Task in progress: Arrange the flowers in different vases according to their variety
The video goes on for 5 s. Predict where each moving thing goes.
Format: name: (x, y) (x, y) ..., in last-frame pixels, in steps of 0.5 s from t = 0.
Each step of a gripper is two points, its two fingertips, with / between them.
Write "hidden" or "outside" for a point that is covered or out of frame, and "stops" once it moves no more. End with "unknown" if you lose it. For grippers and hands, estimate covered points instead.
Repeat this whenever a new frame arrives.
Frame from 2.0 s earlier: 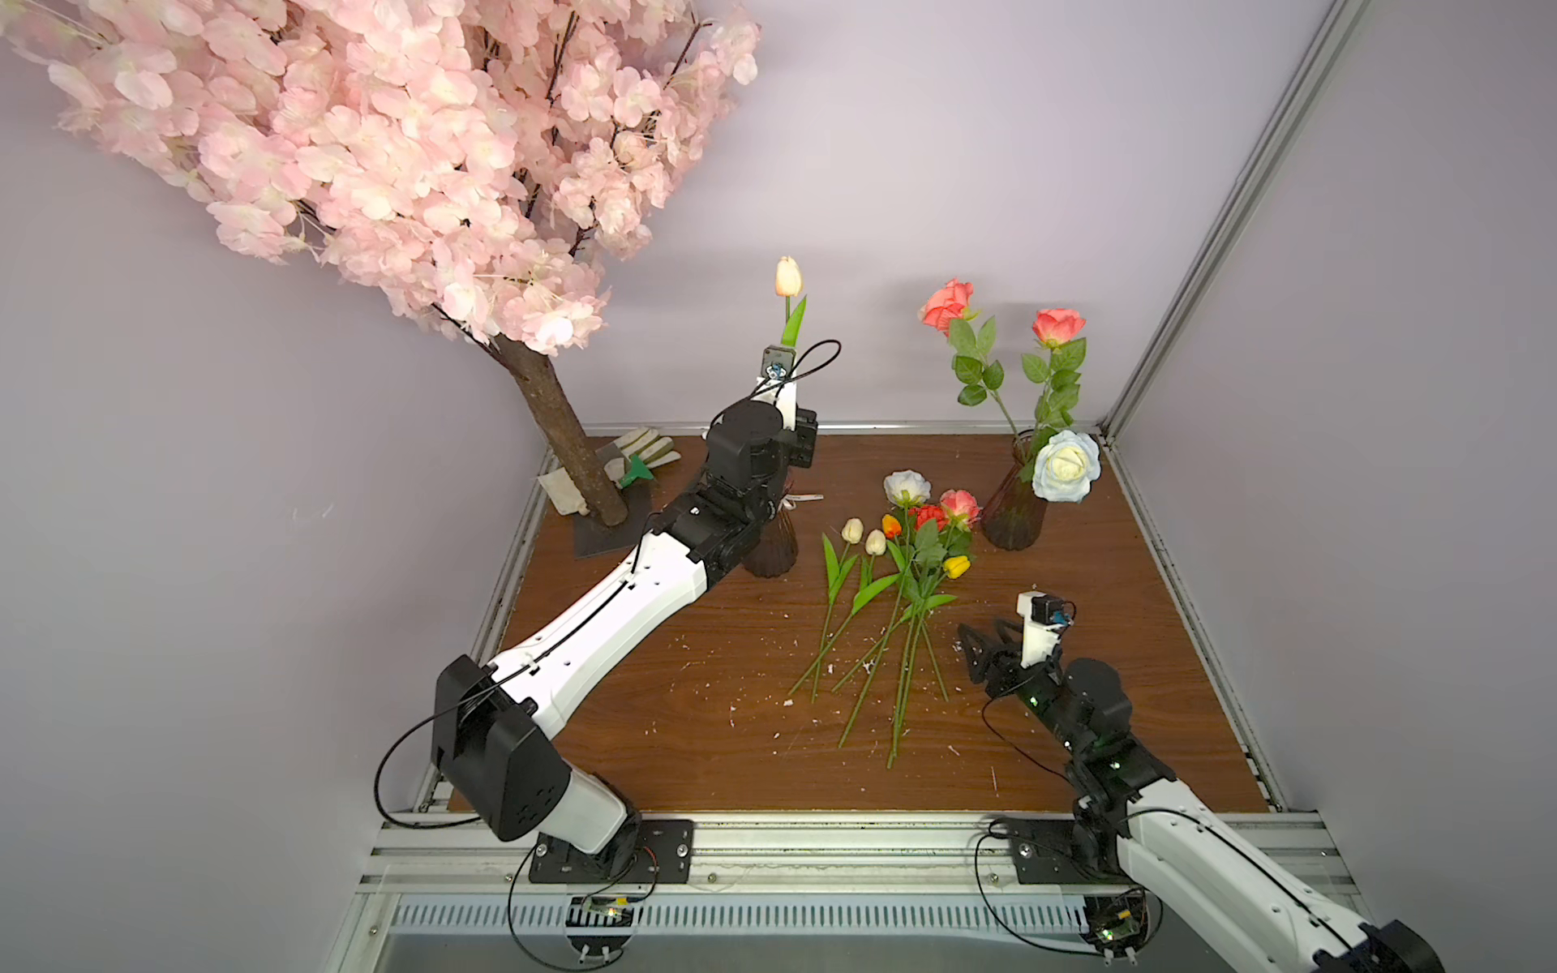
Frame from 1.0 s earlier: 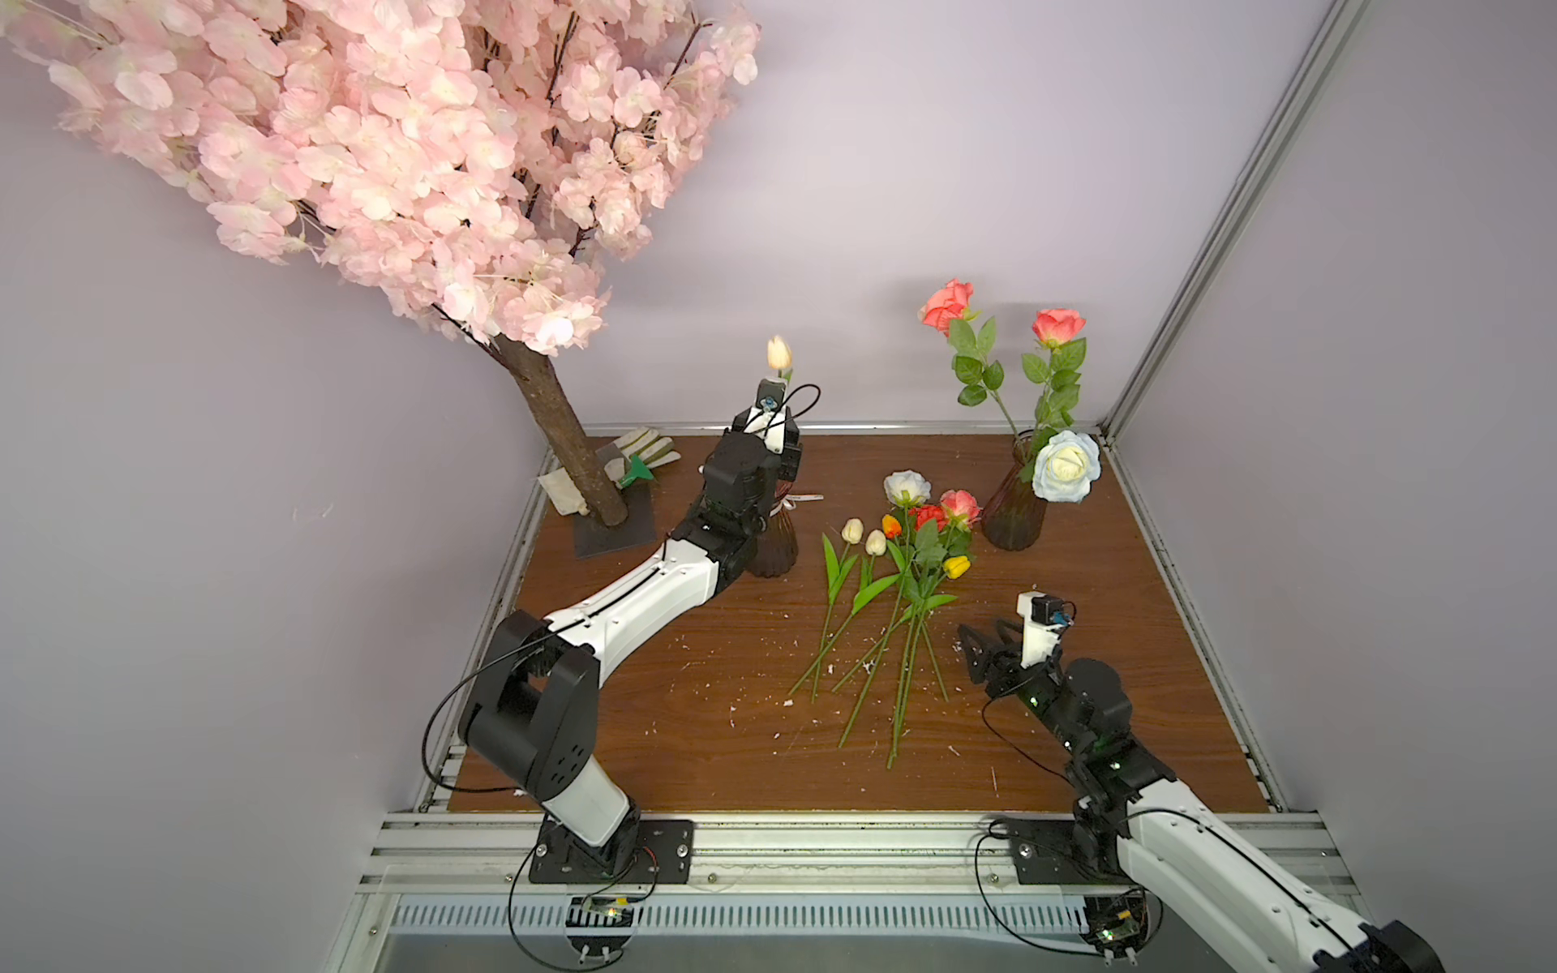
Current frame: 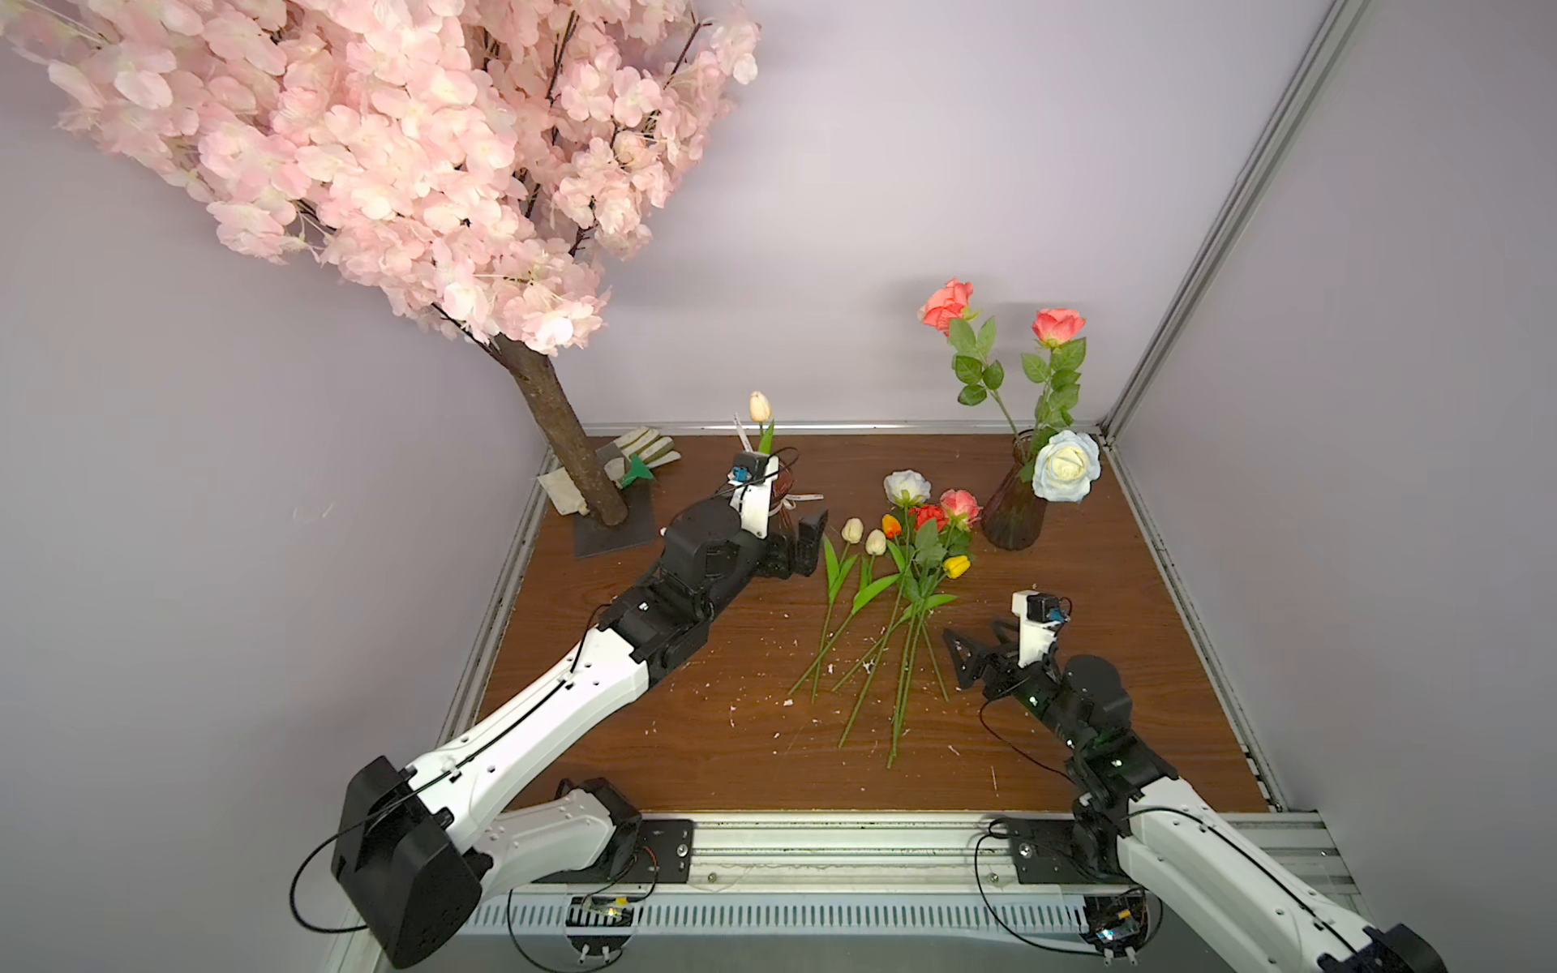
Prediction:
white tulip: (849, 608) (849, 608) (849, 608) (849, 608) (842, 601) (842, 533) (815, 401) (788, 338) (772, 379) (769, 467) (777, 471)
robot's left gripper: (764, 495)/(824, 511) (792, 578)/(839, 594) (834, 605)/(859, 617) (842, 615)/(853, 621) (844, 613)/(844, 613) (845, 550)/(845, 550) (814, 438)/(815, 438) (787, 379)/(787, 379) (772, 414)/(772, 415) (745, 428)/(783, 433) (740, 497)/(803, 508)
robot's right gripper: (946, 632)/(989, 623) (960, 627)/(1001, 638) (955, 621)/(994, 633) (959, 622)/(997, 625) (959, 622)/(998, 623) (921, 662)/(957, 647) (904, 673)/(939, 650) (904, 671)/(940, 650) (902, 673)/(938, 652) (902, 670)/(939, 649) (906, 607)/(951, 597)

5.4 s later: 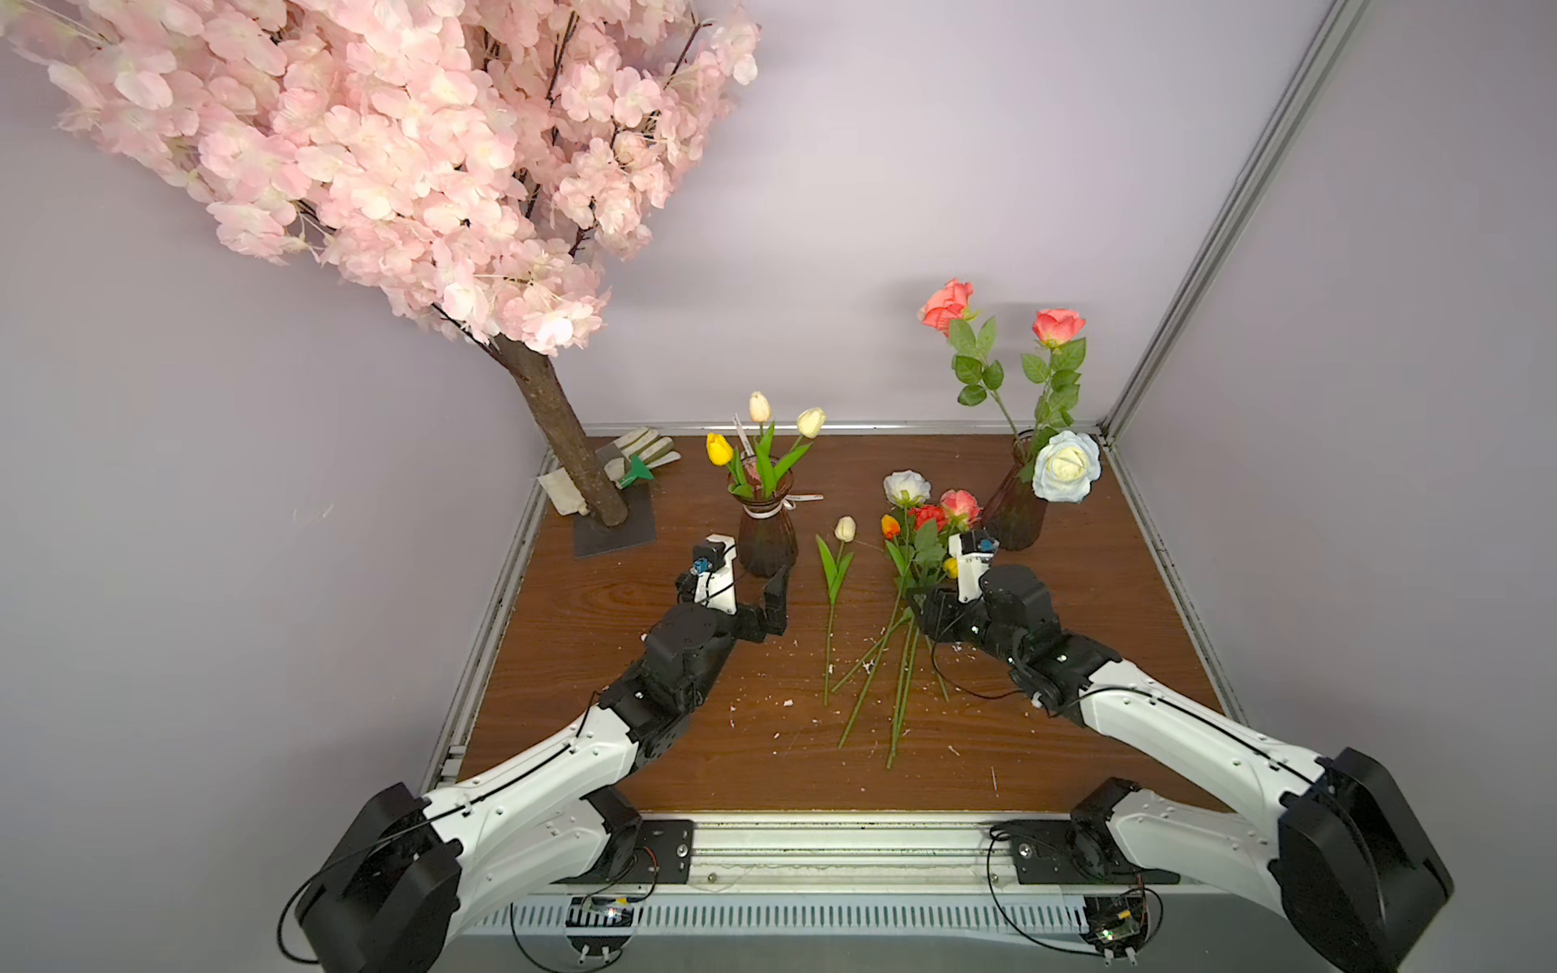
pale blue rose: (900, 579) (900, 579) (900, 579) (899, 577) (898, 577) (895, 572) (911, 483) (1002, 361) (1115, 238) (1181, 224) (1153, 283)
robot's right gripper: (907, 591)/(931, 592) (888, 575)/(913, 583) (881, 582)/(899, 589) (882, 578)/(903, 586) (885, 578)/(902, 585) (892, 570)/(894, 570) (893, 513)/(895, 514) (980, 399)/(981, 399) (1098, 268)/(1100, 269) (1159, 259)/(1163, 260) (1132, 314)/(1135, 315)

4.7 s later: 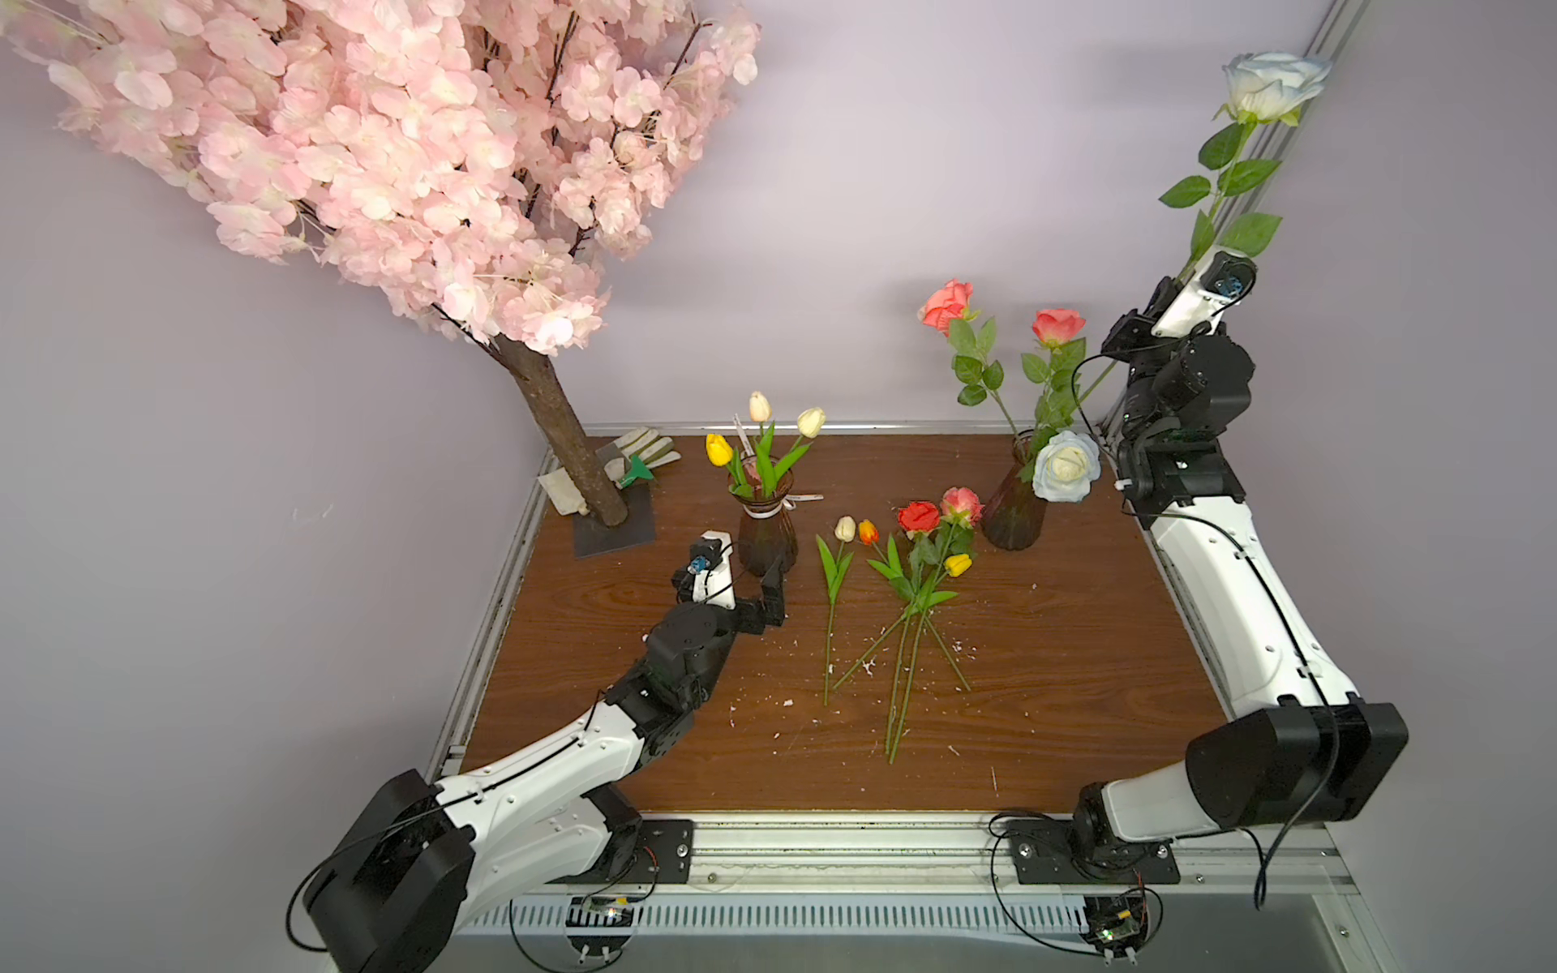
pale blue rose: (1199, 243) (1122, 309) (1101, 346) (1106, 374) (1111, 380) (1095, 374) (1116, 379) stops
robot's right gripper: (1166, 277)/(1169, 278) (1112, 334)/(1115, 334) (1081, 346)/(1104, 348) (1084, 333)/(1127, 336) (1063, 361)/(1109, 369) (1125, 284)/(1187, 298) (1074, 394)/(1115, 390) (923, 513)/(948, 492) (890, 582)/(914, 575) (926, 585)/(950, 587) (928, 601)/(947, 604)

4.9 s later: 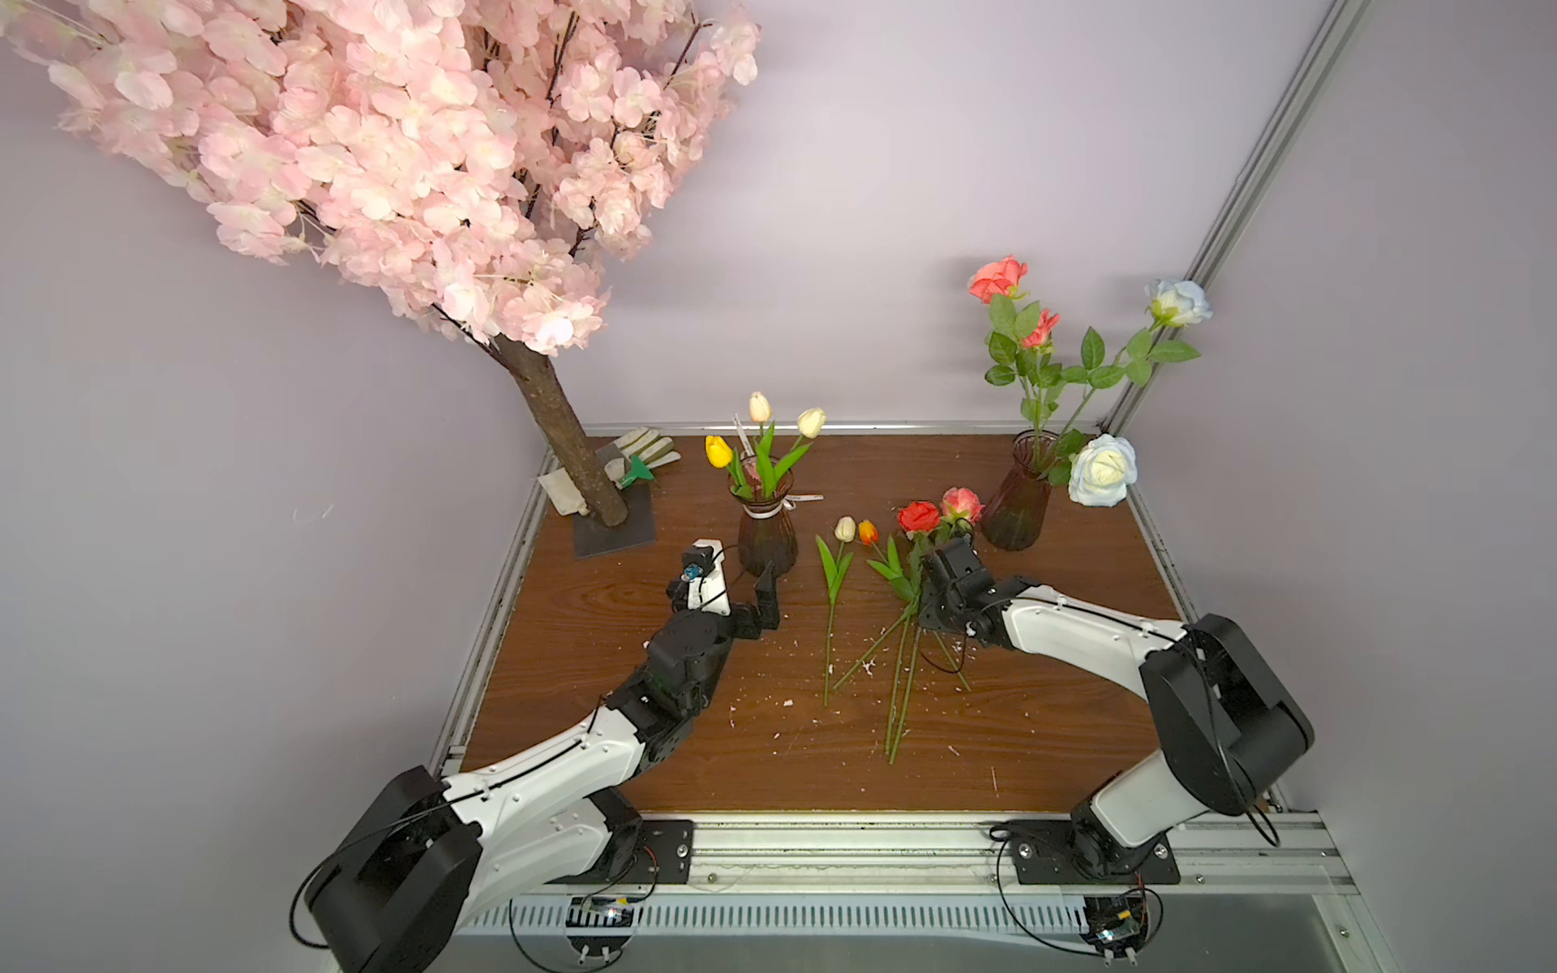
pink rose: (929, 591) (934, 588) (932, 584) (932, 525) (954, 394) (1065, 228) (1060, 230) (1072, 224) (1057, 282) (1025, 374) (1035, 379)
robot's right gripper: (931, 603)/(950, 606) (924, 599)/(941, 603) (927, 591)/(930, 592) (925, 536)/(927, 537) (946, 437)/(949, 436) (1042, 296)/(1046, 296) (1036, 300)/(1039, 299) (1068, 261)/(1071, 261) (1042, 323)/(1045, 323) (1034, 320)/(1078, 318) (968, 372)/(1018, 357)

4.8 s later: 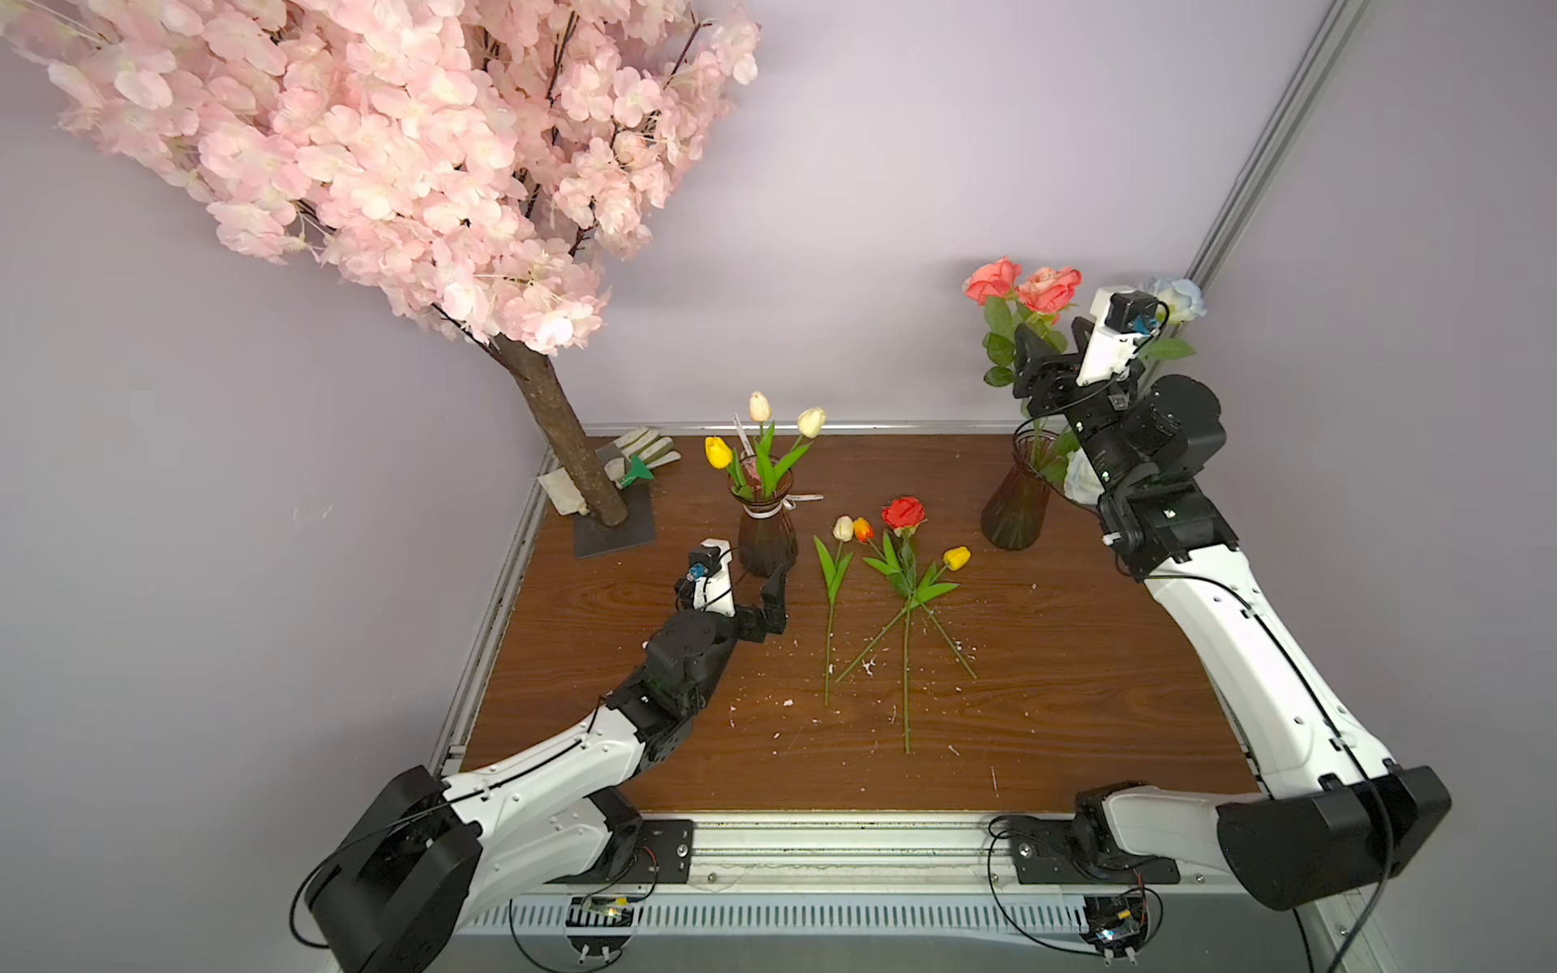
red rose: (905, 594) (905, 594) (905, 594) (905, 594) (905, 594) (904, 594) (898, 592) (888, 575) (896, 504) (932, 379) (993, 278)
robot's left gripper: (726, 561)/(783, 568) (743, 558)/(799, 569) (758, 558)/(813, 571) stops
robot's right gripper: (1019, 325)/(1073, 319) (898, 490)/(937, 471) (899, 595)/(933, 588) (902, 622)/(936, 623) (890, 629)/(926, 631) (891, 634)/(910, 635) (889, 622)/(906, 623) (896, 615)/(897, 615) (888, 547)/(890, 547) (944, 419)/(946, 419) (998, 337)/(999, 336)

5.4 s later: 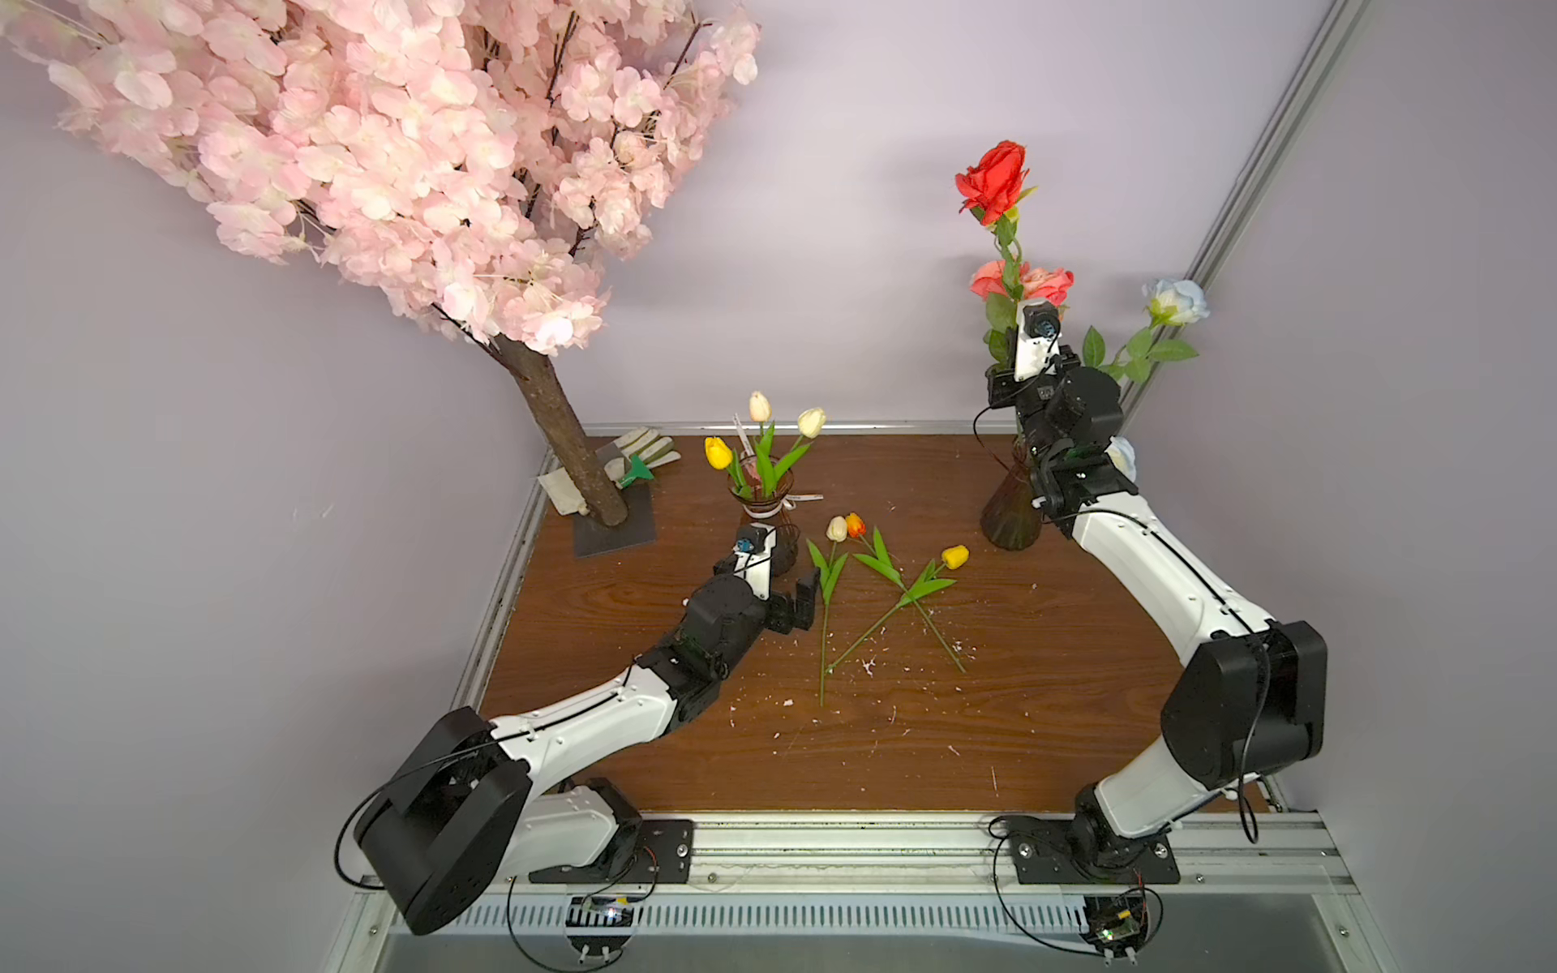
red rose: (1005, 272) (1012, 308) (1012, 372) (1002, 404) stops
robot's left gripper: (763, 557)/(819, 570) (763, 556)/(818, 569) (763, 556)/(818, 569) (765, 556)/(820, 570) (768, 559)/(822, 574) (768, 561)/(822, 576) (781, 562)/(834, 577) (800, 593)/(843, 602) (807, 625)/(832, 632) (824, 623)/(833, 626) (823, 620)/(824, 620)
robot's right gripper: (1012, 327)/(1013, 327) (1027, 356)/(1028, 356) (1020, 378)/(1054, 375) (1059, 340)/(1116, 344) (986, 425)/(1046, 413) (942, 565)/(993, 547) (943, 622)/(993, 615) (962, 630)/(1008, 635) stops

